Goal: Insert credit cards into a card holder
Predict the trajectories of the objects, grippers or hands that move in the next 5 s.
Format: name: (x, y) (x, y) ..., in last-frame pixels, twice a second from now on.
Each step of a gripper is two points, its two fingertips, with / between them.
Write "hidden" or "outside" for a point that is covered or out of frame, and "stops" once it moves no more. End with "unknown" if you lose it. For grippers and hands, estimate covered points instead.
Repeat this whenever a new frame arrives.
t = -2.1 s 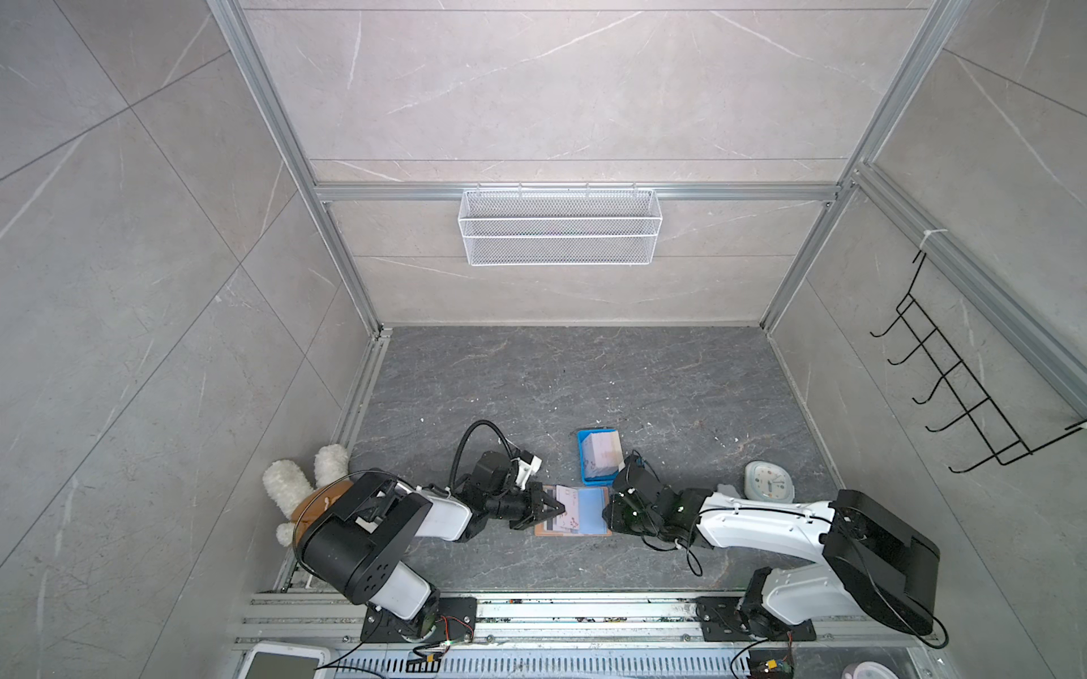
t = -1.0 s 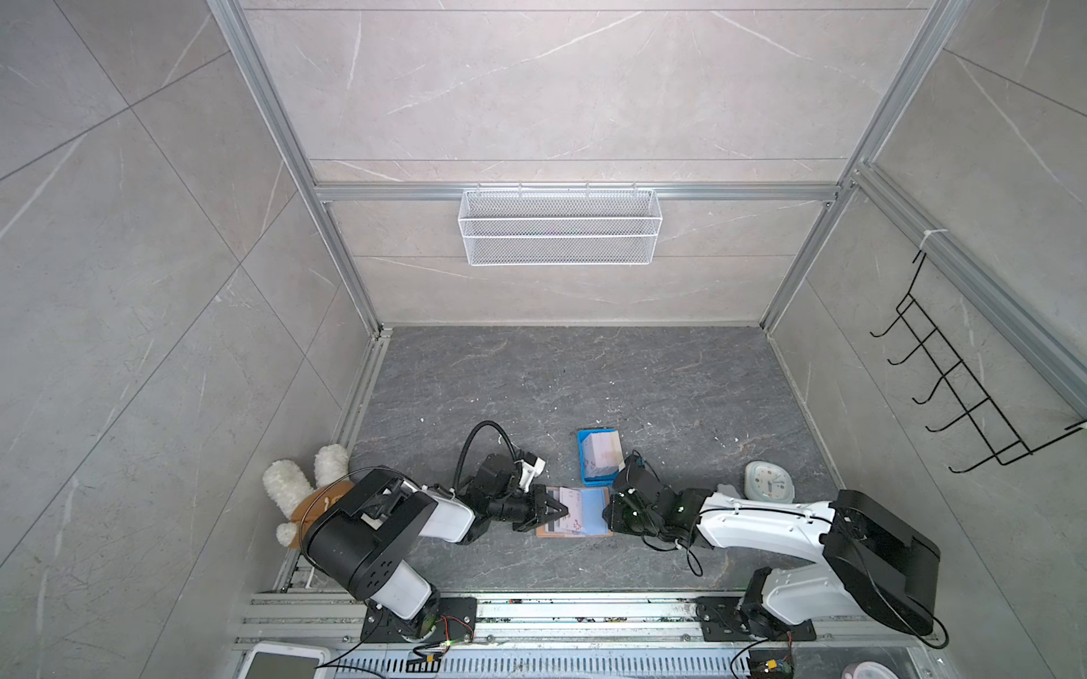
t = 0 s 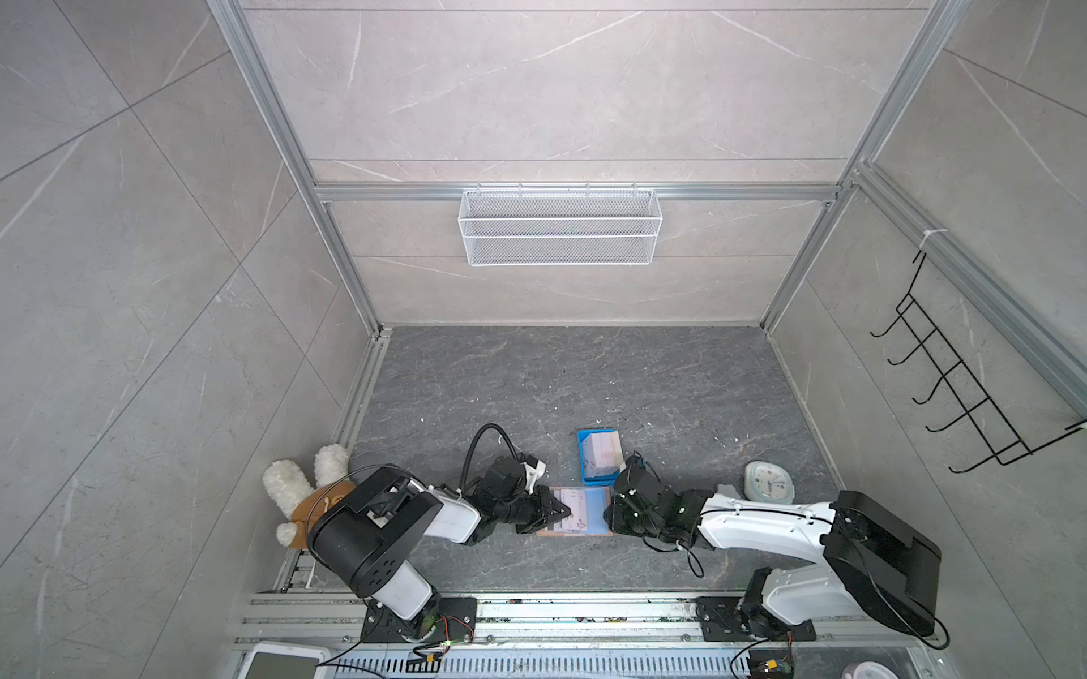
robot's right gripper: (604, 516)/(613, 517) (604, 516)/(613, 517) (605, 516)/(613, 518) (605, 516)/(613, 517) (605, 516)/(613, 517) (605, 515)/(613, 517) (591, 509)/(600, 509) (577, 507)/(580, 507) stops

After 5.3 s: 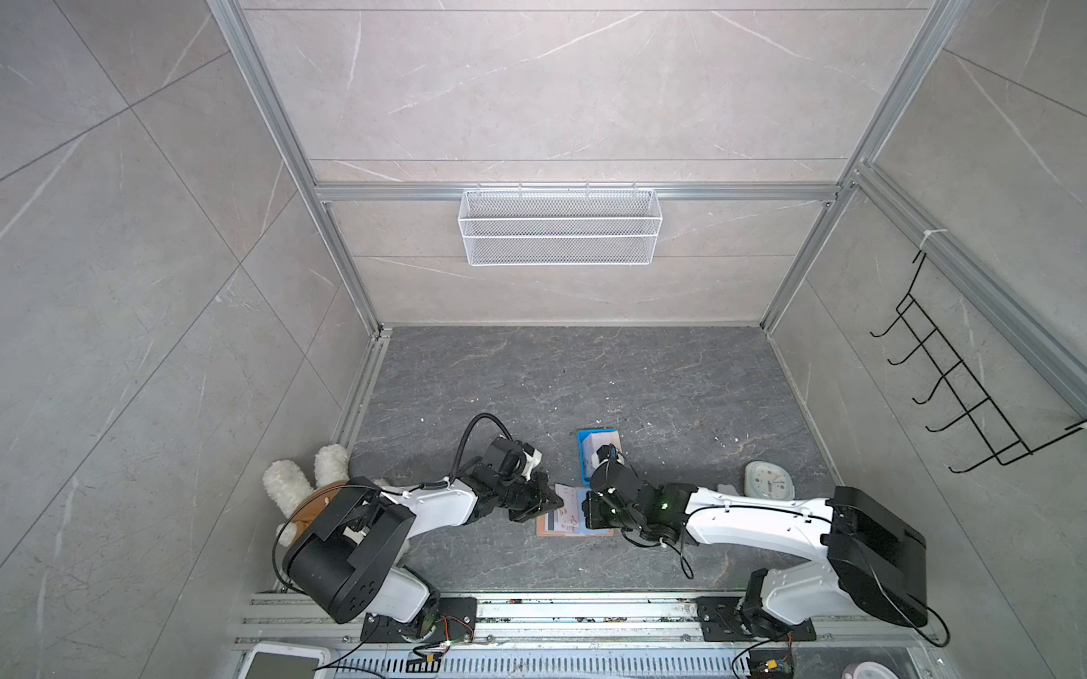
robot's right gripper: (582, 507)/(586, 507) (598, 505)/(608, 506) (601, 508)/(613, 508) stops

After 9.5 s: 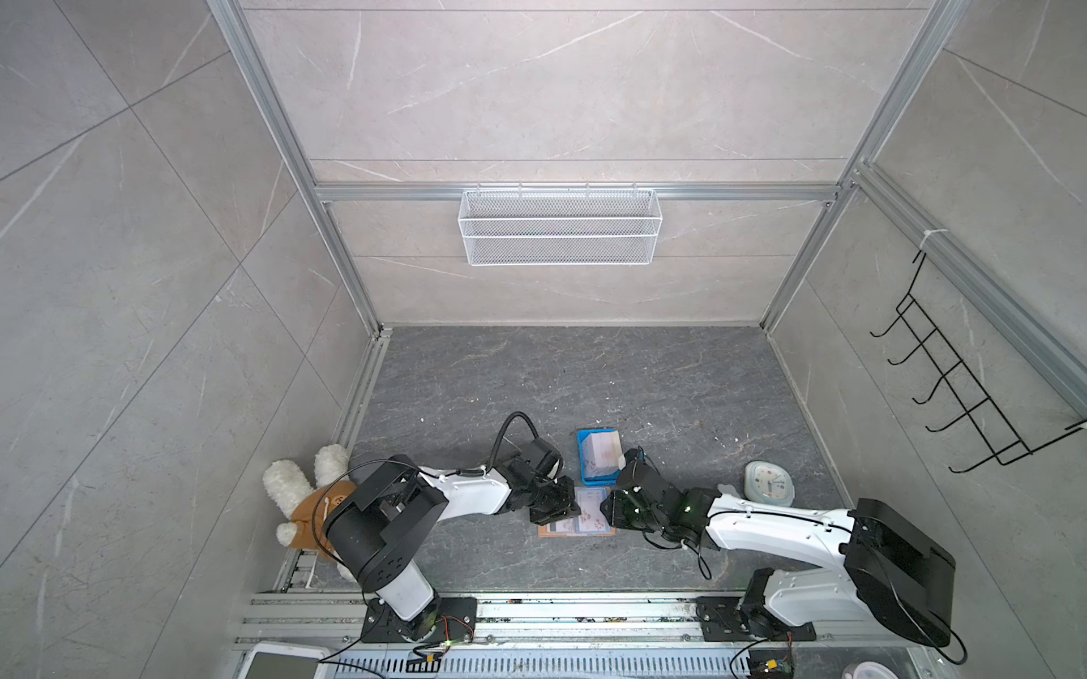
pale pink credit card: (591, 511) (591, 511) (591, 511) (591, 511) (591, 511) (581, 513) (577, 513) (578, 513) (579, 513) (576, 512) (568, 510)
robot's right gripper: (601, 508)/(611, 509) (597, 510)/(607, 512) (598, 510)/(608, 512) (597, 511)/(606, 512) (594, 509)/(602, 511) (582, 508)/(590, 509) (571, 511)/(581, 511) (578, 512)/(588, 512) (580, 511)/(590, 511) (575, 512)/(585, 512) (562, 512)/(573, 511)

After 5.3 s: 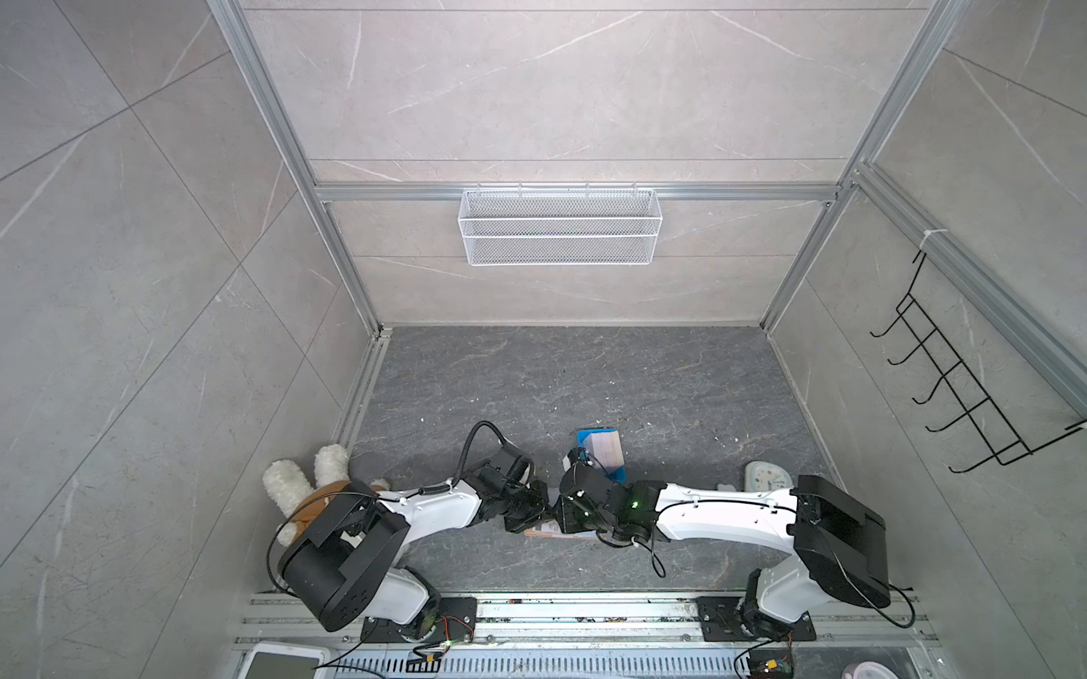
robot's left gripper: (554, 516)/(554, 516) (553, 515)/(554, 515) (552, 516)/(552, 515) (550, 514)/(550, 514) (549, 514)/(549, 513) (549, 513)/(550, 513) (549, 513)/(550, 513) (546, 514)/(547, 513) (523, 501)/(525, 500) (537, 475)/(541, 473) (552, 458)/(557, 456)
robot's right gripper: (553, 513)/(566, 511) (553, 513)/(571, 511) (544, 516)/(561, 513) (571, 511)/(591, 509) (558, 515)/(581, 510) (544, 525)/(567, 519) (550, 523)/(572, 518) (578, 521)/(601, 518) (611, 512)/(634, 510) (639, 466)/(662, 468) (632, 414)/(668, 421)

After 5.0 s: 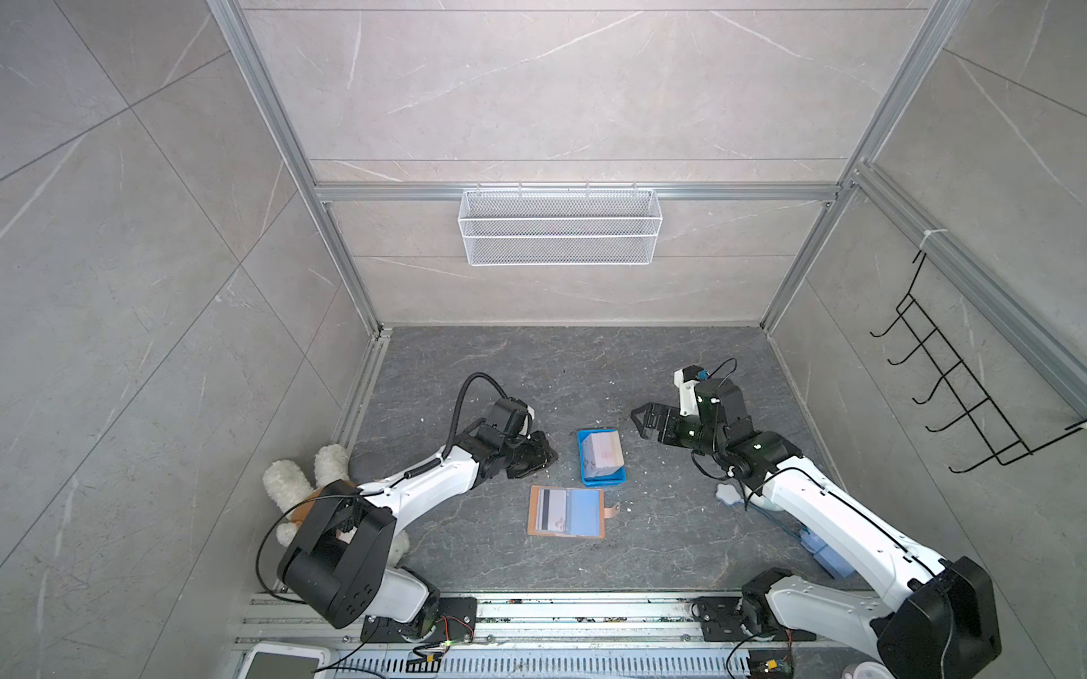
robot's left gripper: (552, 458)/(557, 456) (565, 443)/(569, 441) (575, 435)/(578, 434) (582, 443)/(584, 442) (585, 443)/(586, 443) (587, 449)/(588, 449) stops
robot's right gripper: (632, 414)/(668, 421) (630, 414)/(666, 421) (608, 437)/(644, 440) (593, 453)/(631, 451) (587, 454)/(625, 451) (591, 459)/(629, 455) (593, 457)/(632, 453) stops

